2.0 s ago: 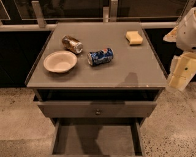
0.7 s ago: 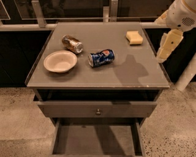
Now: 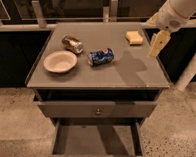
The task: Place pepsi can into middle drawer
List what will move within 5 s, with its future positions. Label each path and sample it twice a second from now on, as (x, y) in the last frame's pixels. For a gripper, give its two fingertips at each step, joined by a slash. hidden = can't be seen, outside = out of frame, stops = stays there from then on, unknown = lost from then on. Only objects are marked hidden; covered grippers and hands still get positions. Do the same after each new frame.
robot gripper with yellow fingers: (150, 57)/(146, 23) (149, 60)/(147, 25) (140, 61)/(138, 30) (128, 61)/(125, 32) (119, 61)/(115, 32) (112, 62)/(110, 35) (107, 63)/(107, 39) (103, 64)/(105, 40) (103, 66)/(105, 41) (103, 67)/(105, 42) (103, 65)/(104, 46)

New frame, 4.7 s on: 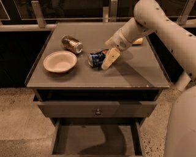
blue Pepsi can: (101, 58) (100, 57) (100, 57) (101, 57) (105, 60) (109, 68) (108, 79) (110, 91) (112, 97) (118, 115) (119, 130)
robot gripper with yellow fingers: (104, 67)/(106, 44) (102, 64)/(104, 47) (101, 63)/(103, 49) (103, 63)/(105, 50) (108, 66)/(110, 51) (113, 76)/(116, 58) (111, 90)/(117, 68) (110, 105)/(119, 81) (112, 111)/(121, 88) (116, 129)/(126, 109) (116, 143)/(127, 127)

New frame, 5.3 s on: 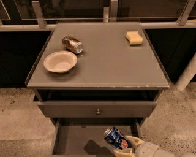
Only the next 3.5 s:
blue Pepsi can: (118, 140) (114, 141) (116, 141) (119, 139) stops
robot gripper with yellow fingers: (114, 151)/(126, 137) (111, 153)/(122, 140) (113, 152)/(124, 141) (116, 148)/(127, 140) (117, 146)/(127, 140) stops

